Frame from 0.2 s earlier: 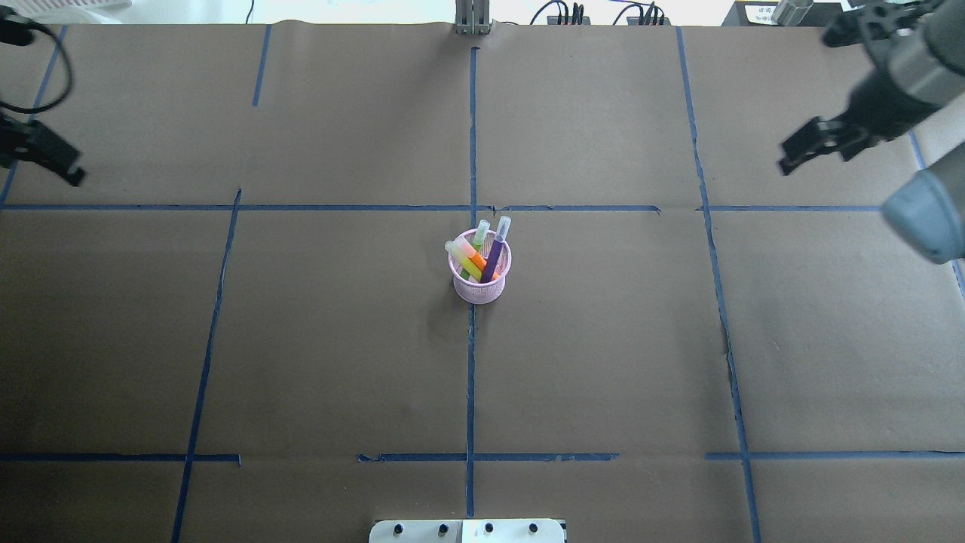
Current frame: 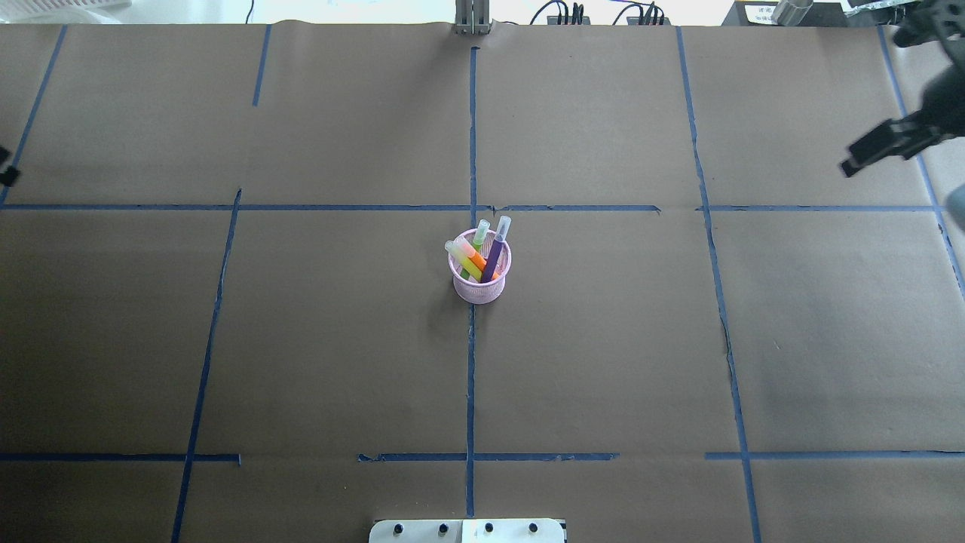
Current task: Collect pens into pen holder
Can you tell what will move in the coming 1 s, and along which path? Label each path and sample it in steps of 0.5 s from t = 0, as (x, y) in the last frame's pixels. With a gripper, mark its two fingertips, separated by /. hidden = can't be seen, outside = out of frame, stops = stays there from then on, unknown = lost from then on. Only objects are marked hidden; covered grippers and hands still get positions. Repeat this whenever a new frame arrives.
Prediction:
robot's left gripper: outside/(15, 179) outside outside
robot's right gripper: (821, 172)/(876, 157) outside outside

